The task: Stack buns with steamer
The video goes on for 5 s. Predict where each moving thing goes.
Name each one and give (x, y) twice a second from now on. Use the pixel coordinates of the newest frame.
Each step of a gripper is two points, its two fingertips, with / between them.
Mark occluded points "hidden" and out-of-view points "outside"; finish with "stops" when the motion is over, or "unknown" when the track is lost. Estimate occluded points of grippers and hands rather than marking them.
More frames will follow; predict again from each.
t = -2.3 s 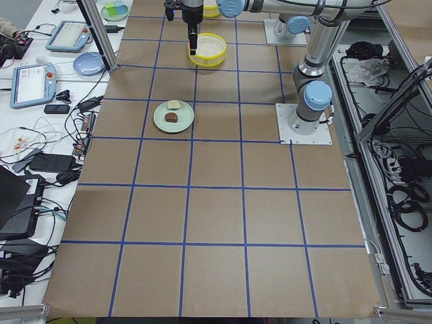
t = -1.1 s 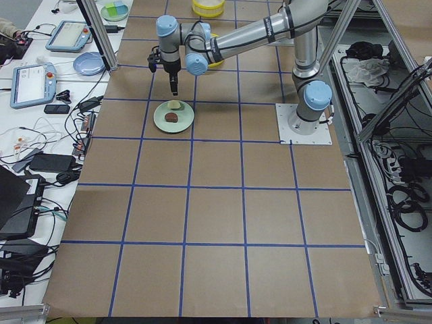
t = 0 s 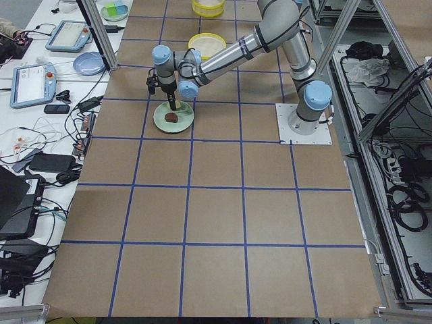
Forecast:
white bun: (173, 105) (174, 95) (174, 84) (183, 70) (200, 51) (207, 45) (207, 47) hidden hidden hidden hidden
yellow steamer tier: (208, 6) (207, 5) (206, 3) (204, 2) (202, 2) (201, 4) (202, 10) (203, 18) (204, 25) (205, 30) (206, 35)
left gripper: (173, 110)/(173, 105) (173, 98)/(174, 94) (174, 87)/(174, 83) (183, 71)/(183, 68) (200, 51)/(200, 48) (208, 44)/(208, 41) (202, 52)/(202, 48) (188, 65)/(188, 61) (177, 80)/(177, 76) (176, 97)/(176, 92) (175, 115)/(175, 109)
right gripper: outside outside outside outside outside outside outside outside (203, 15)/(203, 12) (204, 20)/(204, 17) (205, 25)/(205, 23)

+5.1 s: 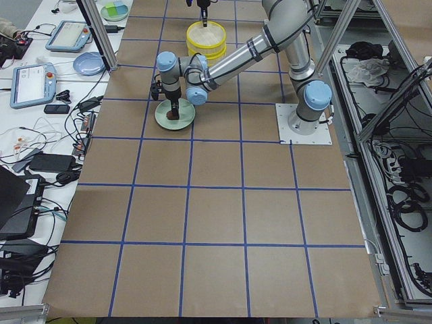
brown bun: (173, 115) (171, 110) (170, 104) (174, 90) (186, 65) (197, 45) (204, 39) (207, 39) (208, 43) stops
left gripper: (175, 118)/(175, 113) (173, 112)/(173, 108) (172, 107)/(172, 103) (177, 91)/(177, 88) (189, 66)/(189, 63) (201, 47)/(201, 43) (207, 40)/(207, 37) (207, 40)/(206, 37) (203, 43)/(203, 39) (196, 45)/(196, 41) (190, 45)/(190, 41)
right gripper: (205, 26)/(205, 24) (205, 27)/(205, 24) (206, 28)/(206, 25) (205, 22)/(205, 19) (203, 16)/(203, 12) outside outside outside outside outside outside

